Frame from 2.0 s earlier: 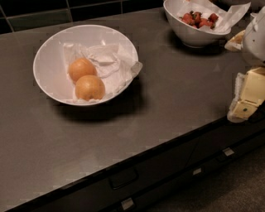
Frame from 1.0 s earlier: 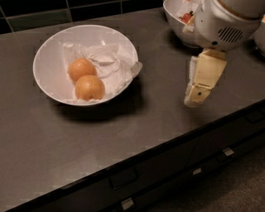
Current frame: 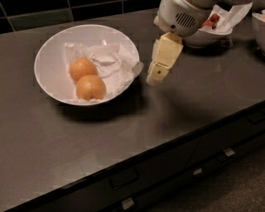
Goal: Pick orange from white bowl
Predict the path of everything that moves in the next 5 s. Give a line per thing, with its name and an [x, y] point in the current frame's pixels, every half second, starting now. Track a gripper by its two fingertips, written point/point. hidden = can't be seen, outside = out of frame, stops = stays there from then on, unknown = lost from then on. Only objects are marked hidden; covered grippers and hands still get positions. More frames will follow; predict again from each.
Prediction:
robot gripper: [151, 83]/[155, 23] [134, 75]/[145, 22] [130, 74]/[141, 22] [108, 69]/[124, 22] [99, 69]/[118, 24] [96, 73]/[118, 30] [89, 84]/[117, 46] [85, 85]/[115, 50] [81, 85]/[114, 55] [76, 86]/[113, 60] [73, 88]/[111, 62]

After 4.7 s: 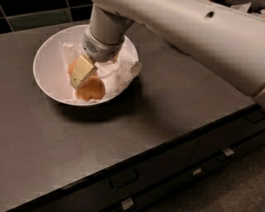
robot gripper: [75, 87]/[113, 61] [72, 88]/[110, 63] [71, 91]/[107, 67] [72, 94]/[104, 72] [75, 96]/[100, 77] [75, 96]/[100, 78] [75, 97]/[100, 78] [76, 98]/[101, 80] [77, 100]/[102, 82] [77, 102]/[102, 84] [75, 103]/[100, 84]

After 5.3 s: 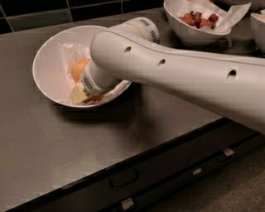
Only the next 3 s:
large orange: [90, 89] [90, 88] [89, 87] [87, 80] [86, 66] [101, 52] [117, 42]
robot gripper: [74, 103]/[99, 83] [74, 102]/[98, 82] [74, 101]/[98, 81] [70, 92]/[96, 72] [67, 79]/[94, 58] [85, 62]/[105, 44] [104, 50]/[118, 33]

